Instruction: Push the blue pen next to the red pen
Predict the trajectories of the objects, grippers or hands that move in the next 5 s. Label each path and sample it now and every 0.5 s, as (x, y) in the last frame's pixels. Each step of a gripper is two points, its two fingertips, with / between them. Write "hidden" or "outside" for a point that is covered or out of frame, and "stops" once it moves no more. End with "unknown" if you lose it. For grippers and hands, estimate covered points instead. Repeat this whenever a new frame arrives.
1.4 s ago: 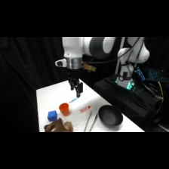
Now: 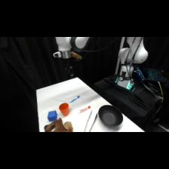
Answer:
blue pen: (74, 100) (74, 100) (74, 100) (74, 100) (74, 100) (74, 100) (76, 101) (79, 104) (84, 109) (87, 111) (86, 110)
red pen: (84, 110) (84, 110) (84, 110) (84, 110) (84, 110) (84, 110) (85, 110) (85, 110) (86, 111) (88, 114) (88, 114)
robot gripper: (72, 78)/(67, 75) (70, 84)/(66, 80) (70, 88)/(66, 83) (71, 92)/(67, 87) (71, 95)/(67, 91) (72, 97)/(68, 93) (74, 100)/(69, 95) (77, 105)/(71, 100) (81, 111)/(74, 105) (84, 108)/(78, 102) (83, 95)/(77, 88)

